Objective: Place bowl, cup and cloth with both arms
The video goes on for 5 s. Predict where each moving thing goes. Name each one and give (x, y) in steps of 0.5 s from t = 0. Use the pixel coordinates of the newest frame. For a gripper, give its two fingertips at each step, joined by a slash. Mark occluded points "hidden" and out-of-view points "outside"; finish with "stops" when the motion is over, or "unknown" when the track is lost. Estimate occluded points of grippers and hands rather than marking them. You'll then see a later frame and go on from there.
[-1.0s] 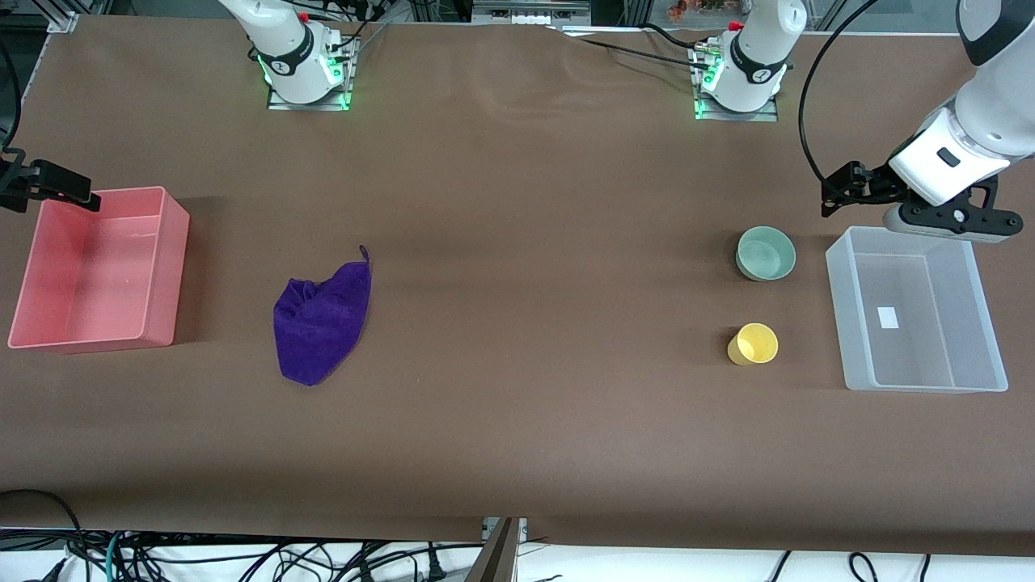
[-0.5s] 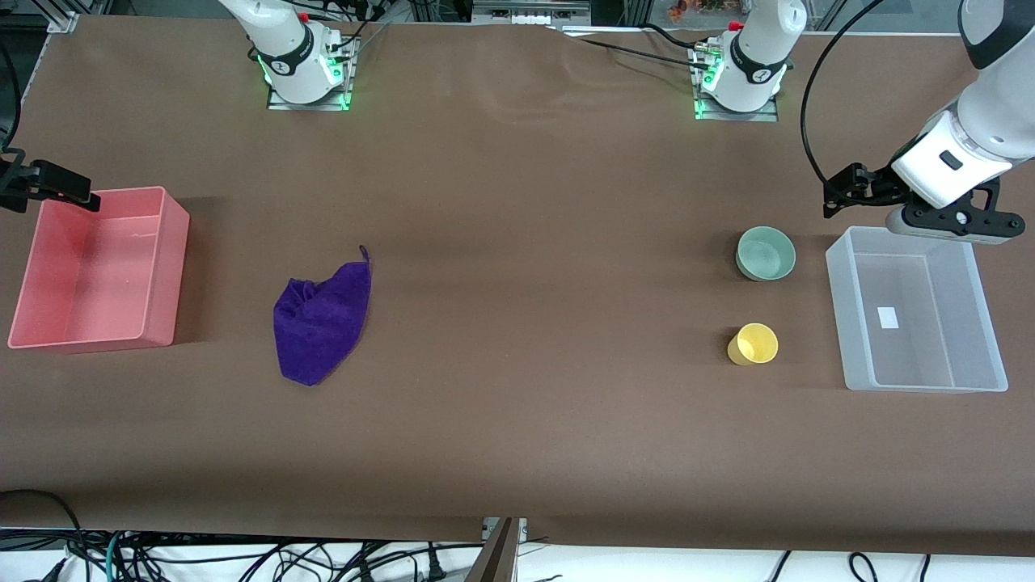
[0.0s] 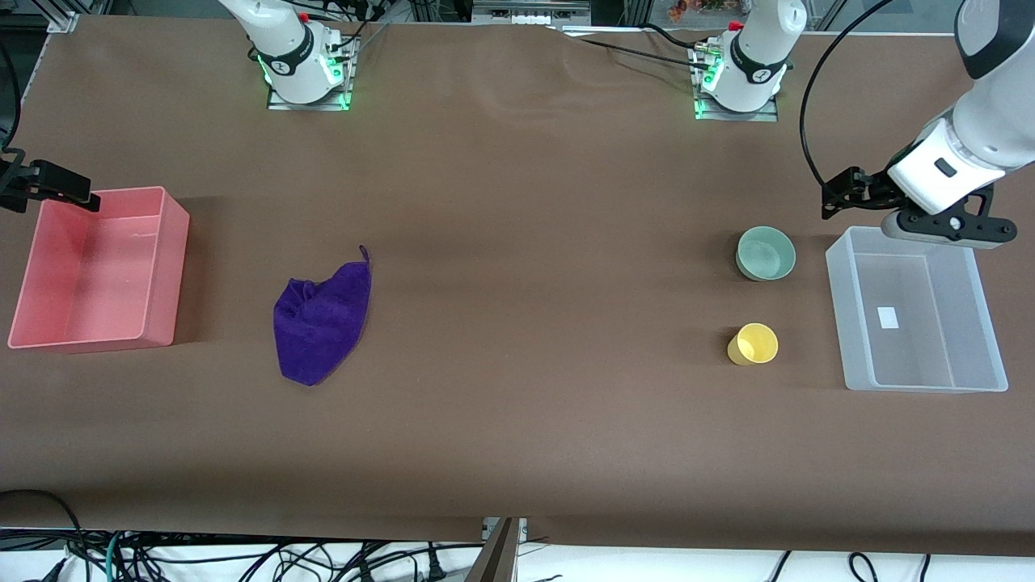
green bowl: (765, 254) (765, 254) (765, 254) (764, 253) (763, 250) (786, 248) (880, 252) (910, 279) (887, 286) (888, 286) hidden
purple cloth: (322, 320) (322, 320) (322, 320) (322, 320) (322, 320) (322, 320) (316, 323) (191, 300) (74, 250) (91, 252) (121, 265)
robot's left gripper: (826, 213)/(886, 220) (808, 228)/(855, 249) (769, 237)/(802, 267) (760, 255)/(783, 286) (768, 270)/(773, 277) (804, 271)/(804, 272) (908, 280)/(909, 281) (927, 304)/(928, 305) (905, 301)/(921, 322) (856, 291)/(902, 317) (767, 337)/(811, 346)
robot's right gripper: (28, 206)/(95, 205) (31, 208)/(98, 207) (112, 280)/(165, 279) (215, 320)/(259, 320) (274, 328)/(314, 328) (290, 328)/(322, 327) (301, 332)/(303, 332) (169, 299)/(171, 298) (25, 243)/(28, 242) (70, 248)/(74, 247) (47, 262)/(83, 250)

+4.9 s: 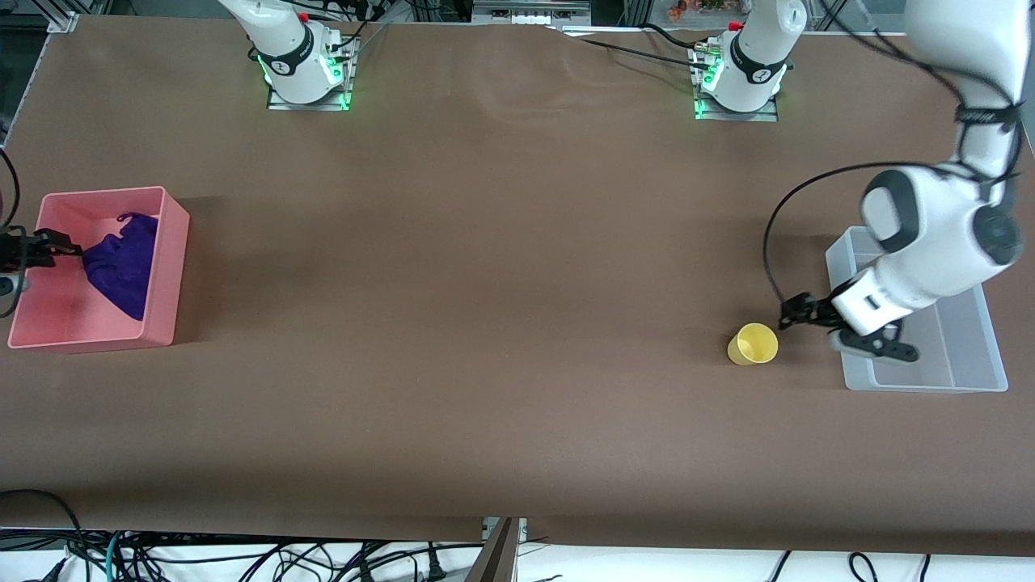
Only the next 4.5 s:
yellow cup: (752, 344) (752, 344) (755, 347) (836, 320) (902, 290) (908, 267) (892, 276) (883, 281) stops
robot's left gripper: (782, 326)/(827, 337) (753, 341)/(783, 347) (779, 352)/(780, 353) (811, 338)/(812, 338) (950, 297)/(952, 298) (928, 281)/(929, 282) (924, 285)/(927, 287) (919, 273)/(947, 291) (905, 239)/(963, 256) (838, 209)/(900, 213)
robot's right gripper: (56, 261)/(81, 252) (45, 262)/(101, 246) (28, 241)/(98, 231) (17, 205)/(90, 203) (56, 194)/(123, 195) (57, 197)/(125, 197) stops

